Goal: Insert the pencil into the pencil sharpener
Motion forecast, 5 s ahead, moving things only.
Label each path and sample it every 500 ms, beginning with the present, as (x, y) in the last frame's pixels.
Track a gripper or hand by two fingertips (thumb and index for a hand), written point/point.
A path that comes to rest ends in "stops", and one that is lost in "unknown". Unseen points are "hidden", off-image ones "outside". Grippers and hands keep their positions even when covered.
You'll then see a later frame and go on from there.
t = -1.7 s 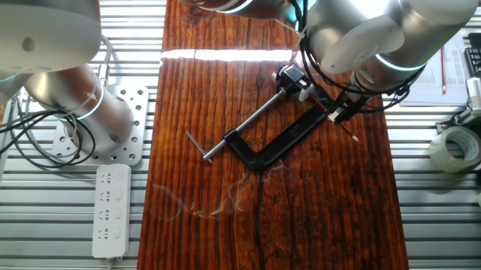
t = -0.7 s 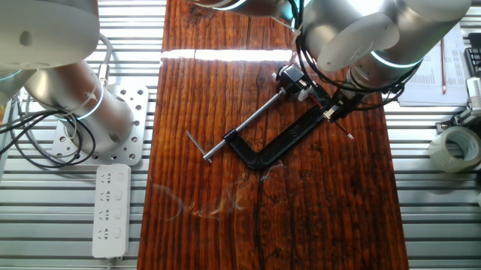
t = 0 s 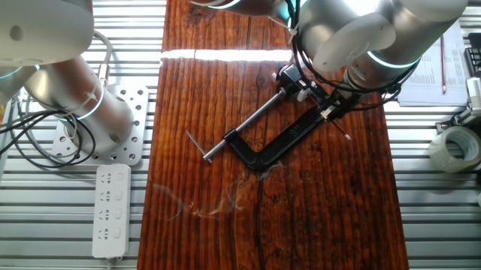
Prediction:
red pencil: (328, 117) (327, 117) (324, 116) (322, 115) (320, 114) (318, 112) (318, 111) stops
gripper: (328, 121)/(330, 120) (327, 121)/(329, 119) (325, 119)/(326, 118) (323, 119)/(325, 118) (320, 116)/(322, 115) (319, 115)/(321, 114) (319, 114)/(320, 113) (318, 113)/(320, 112) stops

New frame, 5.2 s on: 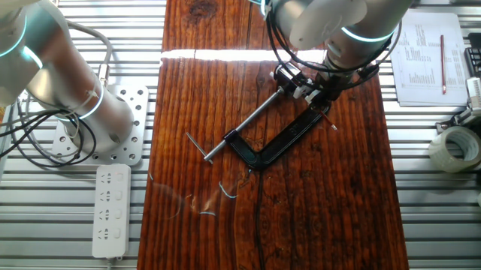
gripper: (316, 111)/(318, 110) (316, 110)/(317, 109) (311, 112)/(320, 106) (315, 114)/(327, 107) (320, 117)/(332, 110) (321, 113)/(327, 109) (322, 106)/(322, 106) (317, 101)/(317, 101) (316, 103)/(316, 103) (318, 107)/(318, 107) (318, 109)/(318, 109)

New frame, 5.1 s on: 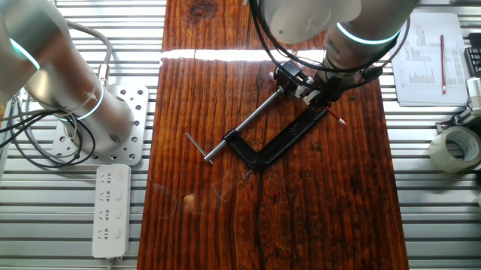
human hand: outside (388, 73)/(399, 49) (358, 106)/(365, 87) (337, 127)/(342, 112) (336, 125)/(342, 112) (335, 123)/(341, 112) outside outside outside outside outside
gripper: (318, 109)/(318, 109) (320, 109)/(320, 109) (319, 109)/(319, 109) (319, 108)/(319, 108) (319, 106)/(319, 106) (320, 106)/(320, 106) (320, 105)/(320, 105) (319, 106)/(319, 106) (320, 106)/(320, 106) (321, 114)/(321, 114) (320, 120)/(320, 120)

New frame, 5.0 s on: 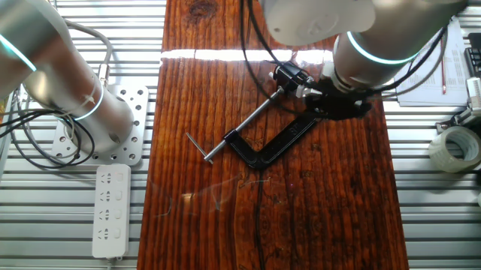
gripper: (321, 120)/(321, 120) (323, 122)/(323, 122) (325, 125)/(325, 125) (337, 148)/(337, 148) (340, 156)/(340, 156) (340, 151)/(340, 151) stops

